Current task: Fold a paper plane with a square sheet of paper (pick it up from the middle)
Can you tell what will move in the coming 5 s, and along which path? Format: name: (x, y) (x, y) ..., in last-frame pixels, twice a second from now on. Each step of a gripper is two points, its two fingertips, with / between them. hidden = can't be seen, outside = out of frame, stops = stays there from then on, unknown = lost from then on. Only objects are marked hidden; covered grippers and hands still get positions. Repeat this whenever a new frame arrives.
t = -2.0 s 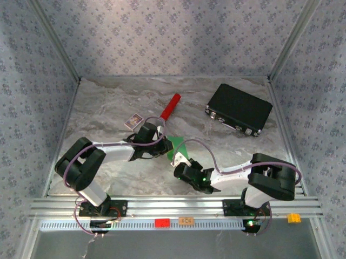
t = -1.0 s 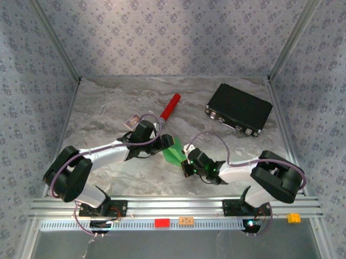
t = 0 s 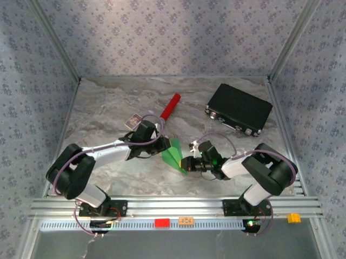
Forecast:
robot's left gripper: (168, 147)/(170, 145) (173, 150)/(175, 149) (173, 149)/(174, 149) (172, 150)/(173, 150) (176, 149)/(177, 148) stops

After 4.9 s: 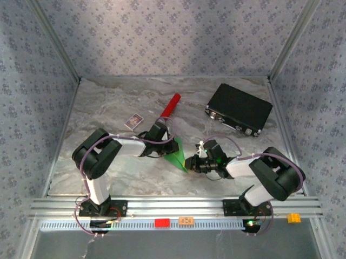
robot's right gripper: (183, 165)/(185, 166) (184, 166)/(186, 166) (187, 168)/(187, 168) (187, 167)/(189, 168) (189, 168)/(190, 169) (192, 165)/(193, 165) (179, 163)/(179, 163) (181, 164)/(182, 164) (182, 166)/(183, 166) (187, 168)/(187, 168) (191, 171)/(191, 172)

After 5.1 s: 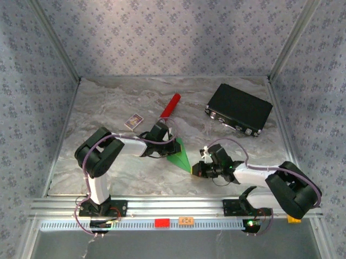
robot's right gripper: (191, 172)/(192, 172) (192, 166)/(192, 166) (179, 160)/(180, 160) (182, 161)/(182, 161) (182, 161)/(182, 161) (182, 161)/(183, 161) (183, 161)/(183, 161) (181, 158)/(181, 158) (185, 164)/(185, 164) (189, 165)/(190, 165) (191, 169)/(191, 169)

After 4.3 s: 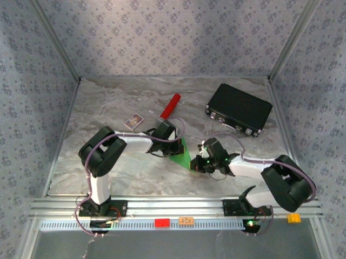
robot's left gripper: (183, 152)/(183, 152) (183, 152)/(183, 152) (183, 152)/(183, 152) (183, 152)/(183, 152) (183, 152)/(183, 152) (182, 149)/(183, 149) (183, 156)/(183, 156) (181, 154)/(182, 154) (179, 149)/(179, 149) (177, 147)/(177, 147) (175, 144)/(175, 144)
robot's right gripper: (190, 167)/(190, 167) (189, 168)/(190, 168) (195, 171)/(195, 172) (190, 163)/(191, 163) (186, 160)/(186, 160) (185, 163)/(185, 164) (185, 163)/(185, 164) (185, 164)/(185, 164) (187, 166)/(187, 166) stops

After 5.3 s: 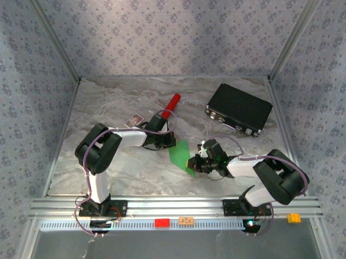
robot's left gripper: (175, 144)/(175, 144) (173, 143)/(173, 143) (172, 142)/(172, 142) (172, 142)/(172, 142) (181, 142)/(182, 142) (183, 153)/(183, 153) stops
robot's right gripper: (187, 166)/(188, 166) (188, 167)/(188, 167) (188, 167)/(188, 167) (188, 168)/(189, 168) (188, 168)/(189, 168) (191, 169)/(191, 169) (187, 168)/(187, 168) (194, 174)/(194, 174) (196, 176)/(196, 176) (196, 174)/(197, 174) (198, 174)/(199, 175)

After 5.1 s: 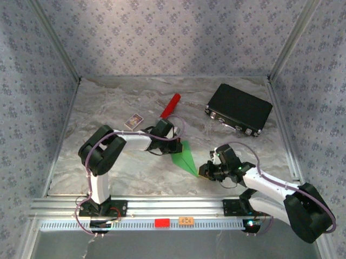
green folded paper plane: (184, 158) (182, 157) (182, 157) (182, 157) (185, 154) (190, 148) (196, 143) (202, 139) (197, 146) (191, 156) (187, 162)
robot's left gripper: (181, 151)/(181, 151) (179, 150)/(179, 150) (179, 150)/(179, 150) (179, 150)/(179, 150) (178, 151)/(179, 150) (166, 139)/(172, 138) (156, 141)/(163, 139) (150, 141)/(158, 139) (142, 142)/(152, 139) (133, 143)/(143, 139) (138, 145)/(146, 141)
robot's right gripper: (198, 173)/(200, 174) (194, 174)/(198, 177) (192, 173)/(196, 175) (190, 167)/(194, 169) (191, 167)/(192, 167) (198, 160)/(198, 161) (204, 158)/(205, 158) (210, 155)/(211, 155) (209, 155)/(210, 155) (184, 174)/(189, 170) (186, 161)/(188, 161)

